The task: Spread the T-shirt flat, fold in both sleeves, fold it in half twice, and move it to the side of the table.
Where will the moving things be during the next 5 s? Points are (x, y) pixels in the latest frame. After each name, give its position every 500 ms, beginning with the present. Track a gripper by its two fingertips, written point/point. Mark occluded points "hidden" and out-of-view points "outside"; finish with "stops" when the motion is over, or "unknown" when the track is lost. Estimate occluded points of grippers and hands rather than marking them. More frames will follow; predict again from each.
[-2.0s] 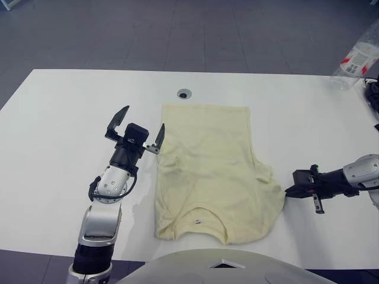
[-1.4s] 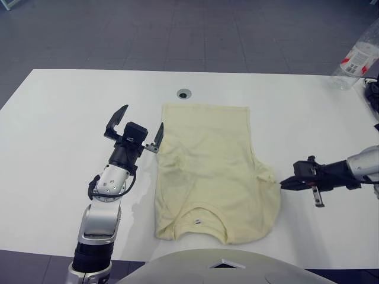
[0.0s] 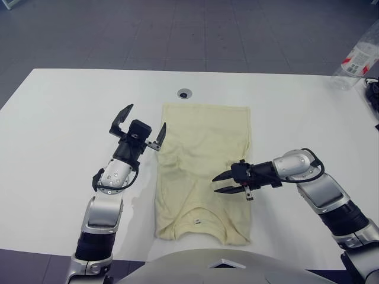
left gripper: (133, 104)/(165, 122) (150, 115)/(176, 139) (160, 140)/(180, 171) (170, 169)/(182, 207) (179, 198)/(184, 243) (174, 204)/(179, 245) (171, 204)/(176, 242) (171, 204)/(175, 239) (166, 214)/(169, 234) (165, 222)/(166, 228) (165, 220)/(166, 226)
right gripper: (212, 180)/(214, 191) (233, 172)/(236, 197) (240, 178)/(241, 211) (242, 188)/(241, 225) (245, 198)/(241, 240) (243, 200)/(240, 241) (242, 201)/(239, 241) (242, 200)/(239, 240) (241, 200)/(238, 241) (240, 206)/(242, 243) (237, 221)/(254, 238)

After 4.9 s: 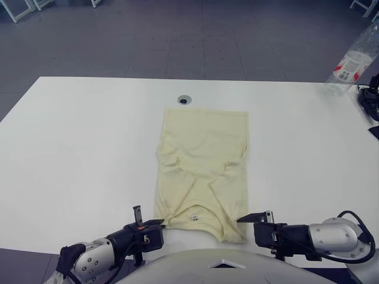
pale yellow T-shirt: (203, 173) (203, 173) (204, 173) (205, 175) (207, 185) (207, 177) (207, 166) (207, 162) (207, 161) (209, 159) (211, 158)
left gripper: (165, 220)/(166, 225) (165, 221)/(166, 226) (166, 221)/(167, 227) (169, 217)/(170, 223) (161, 221)/(161, 228) (162, 193)/(162, 200) (170, 142)/(171, 147) (176, 129)/(176, 134) (172, 119)/(175, 132) (164, 108)/(173, 129) (156, 100)/(171, 126)
right gripper: (237, 221)/(255, 239) (238, 224)/(247, 235) (239, 227)/(241, 232) (245, 227)/(245, 233) (273, 228)/(274, 235) (273, 199)/(274, 206) (260, 158)/(259, 164) (250, 138)/(248, 143) (253, 116)/(243, 131) (256, 106)/(241, 127) (257, 105)/(243, 130)

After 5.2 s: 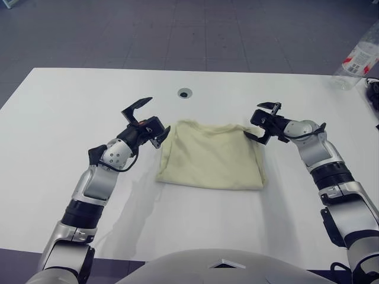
pale yellow T-shirt: (212, 157) (222, 158) (218, 176) (210, 172) (210, 172) (214, 178) stops
left gripper: (152, 97)/(171, 125) (172, 129)/(184, 157) (161, 127)/(174, 154) (166, 118)/(176, 146) (176, 104)/(190, 131) (173, 92)/(192, 125) (183, 142)/(192, 181) (194, 198)/(190, 239) (193, 200)/(188, 238) (192, 196)/(188, 227) (189, 208)/(186, 222)
right gripper: (257, 105)/(243, 131) (269, 111)/(258, 139) (259, 155)/(263, 188) (239, 166)/(241, 203) (238, 173)/(241, 208) (240, 167)/(242, 203) (247, 177)/(252, 214) (252, 198)/(262, 230) (249, 202)/(257, 220) (252, 205)/(255, 211) (252, 204)/(255, 210)

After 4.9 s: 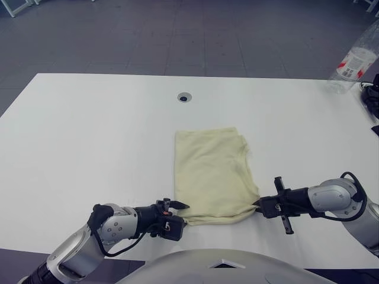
pale yellow T-shirt: (214, 178) (213, 177) (214, 183) (220, 200) (220, 193) (222, 184) (226, 181) (226, 177) stops
left gripper: (190, 206)/(187, 223) (187, 214)/(185, 218) (188, 214)/(187, 219) (179, 220)/(178, 227) (180, 172)/(182, 178) (190, 151)/(193, 157) (197, 137)/(204, 148) (192, 127)/(207, 145) (186, 123)/(205, 142) (180, 122)/(200, 139) (174, 121)/(194, 135)
right gripper: (252, 204)/(255, 210) (252, 204)/(255, 210) (254, 212)/(258, 218) (271, 225)/(274, 233) (261, 186)/(261, 195) (261, 173)/(258, 182) (264, 172)/(258, 185) (266, 153)/(257, 171) (268, 144)/(256, 166) (267, 142)/(256, 167) (267, 140)/(256, 167)

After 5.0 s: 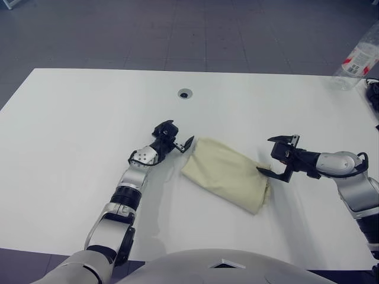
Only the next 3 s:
pale yellow T-shirt: (227, 176) (227, 176) (227, 174) (231, 165) (249, 144) (296, 145) (297, 144)
left gripper: (174, 121)/(194, 135) (165, 112)/(187, 129) (143, 91)/(171, 110) (136, 99)/(165, 118) (140, 101)/(168, 120) (139, 104)/(167, 123) (137, 99)/(166, 118)
right gripper: (267, 140)/(256, 167) (262, 133)/(244, 157) (224, 130)/(207, 155) (216, 144)/(198, 164) (240, 122)/(218, 133) (303, 121)/(271, 120) (307, 92)/(271, 99)

